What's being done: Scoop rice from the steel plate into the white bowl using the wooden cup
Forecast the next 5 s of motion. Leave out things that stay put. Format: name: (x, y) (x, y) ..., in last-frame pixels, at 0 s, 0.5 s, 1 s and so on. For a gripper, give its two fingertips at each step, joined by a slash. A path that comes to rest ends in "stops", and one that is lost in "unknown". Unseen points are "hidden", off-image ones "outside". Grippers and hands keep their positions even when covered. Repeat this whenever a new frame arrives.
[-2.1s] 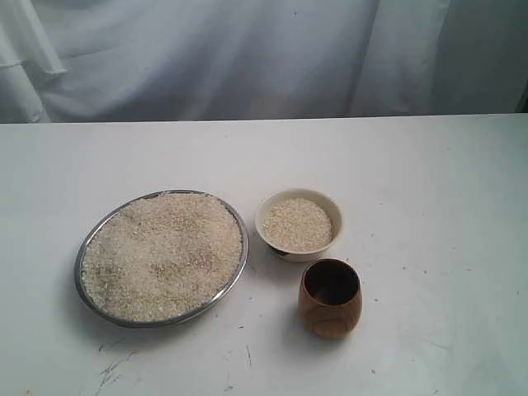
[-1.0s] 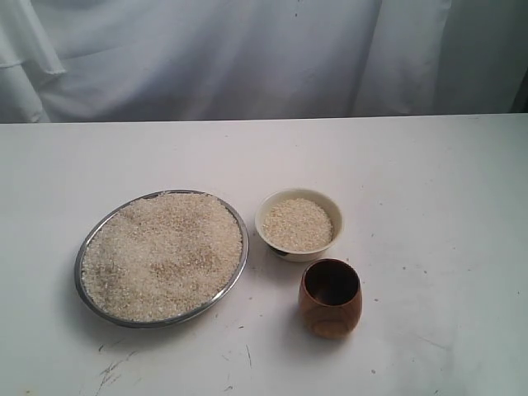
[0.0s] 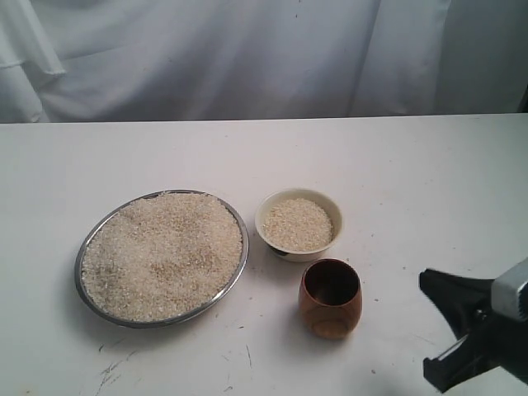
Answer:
wooden cup: (330, 299) (330, 299) (330, 299) (329, 298) (325, 297) (317, 295) (317, 292) (317, 292) (316, 292) (311, 296) (320, 281)
robot's right gripper: (428, 277)/(428, 277) (381, 320)/(390, 311) (357, 319)/(391, 281) (338, 332)/(368, 293) (326, 314)/(354, 279) (320, 326)/(345, 287) (319, 323)/(352, 288) (305, 307)/(336, 263) (300, 319)/(330, 276) (297, 318)/(325, 276) (293, 305)/(323, 265)

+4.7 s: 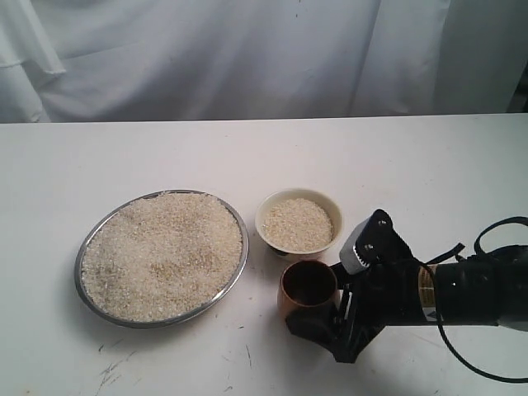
wooden cup: (309, 299) (328, 269) (318, 204) (313, 173) (268, 163) (248, 170) (235, 181) (224, 193) (219, 208) (213, 226) (204, 233)
robot's right gripper: (292, 323)/(319, 280) (310, 291)/(344, 253) (313, 232)/(347, 186) (296, 187)/(315, 129) (269, 169)/(262, 110) (256, 197)/(235, 144) (237, 194)/(212, 146) (240, 209)/(210, 165) (239, 224)/(204, 183) (233, 241)/(198, 198) (219, 254)/(189, 207)

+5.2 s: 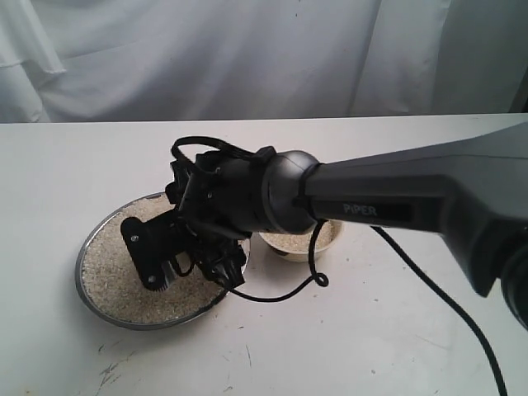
wooden cup: (200, 235) (198, 227) (192, 206) (209, 160) (265, 158) (330, 169) (343, 167) (334, 177) (326, 177) (319, 172) (310, 167)
robot's right gripper: (213, 258)/(190, 207) (196, 252)/(188, 198) (187, 236)/(198, 184) (198, 191)/(220, 144) (258, 156)/(280, 109) (330, 192)/(343, 140) (346, 186)/(343, 131) (340, 204)/(321, 151) (334, 203)/(302, 159) (336, 187)/(304, 144) (329, 178)/(296, 136)

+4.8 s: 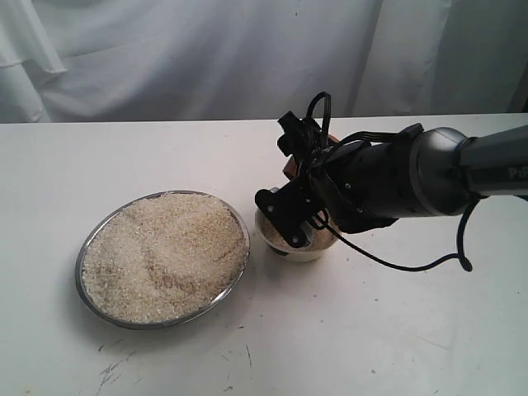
wooden cup: (317, 167) (300, 167) (276, 165) (228, 168) (198, 190) (188, 205) (179, 216) (170, 225) (183, 213) (212, 165) (287, 159)
robot's right gripper: (334, 182)/(300, 140) (328, 192)/(300, 146) (281, 184)/(277, 126) (222, 199)/(202, 146) (209, 201)/(180, 157) (202, 218)/(166, 180) (190, 231)/(154, 191) (176, 242)/(148, 195) (169, 231)/(161, 175) (198, 181)/(216, 126) (284, 185)/(296, 128)

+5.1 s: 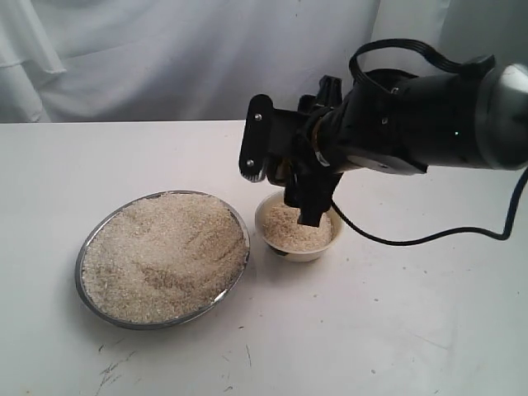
wooden cup: (304, 160) (332, 170) (332, 172) (326, 173) (321, 173) (317, 169) (314, 153) (228, 172) (207, 196) (186, 219) (182, 232)
robot's right gripper: (296, 186)/(306, 129) (331, 189)/(324, 132) (343, 187)/(321, 136) (338, 191)/(305, 148) (337, 183)/(299, 145) (334, 179)/(295, 142) (330, 170)/(299, 123) (239, 188)/(215, 137) (217, 198)/(181, 159) (206, 228)/(164, 194) (199, 252)/(166, 208)

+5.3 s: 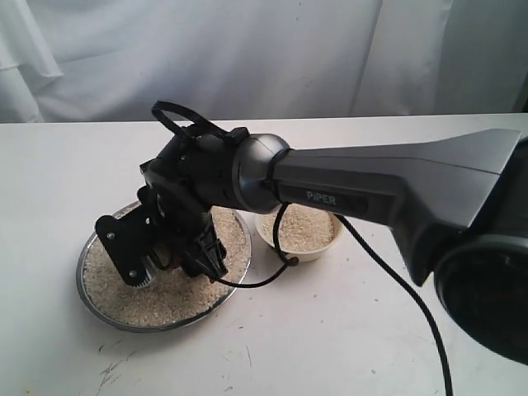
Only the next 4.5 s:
wooden cup: (179, 239) (179, 221) (179, 203) (221, 171) (279, 153) (323, 156) (329, 170) (324, 171) (319, 165) (315, 158)
robot's right gripper: (193, 258)/(164, 211) (185, 262)/(173, 209) (174, 239)/(176, 186) (218, 195)/(223, 143) (271, 175)/(275, 124) (335, 180)/(328, 129) (341, 196)/(321, 148) (342, 192)/(308, 151) (334, 178)/(292, 142) (337, 164)/(291, 134)

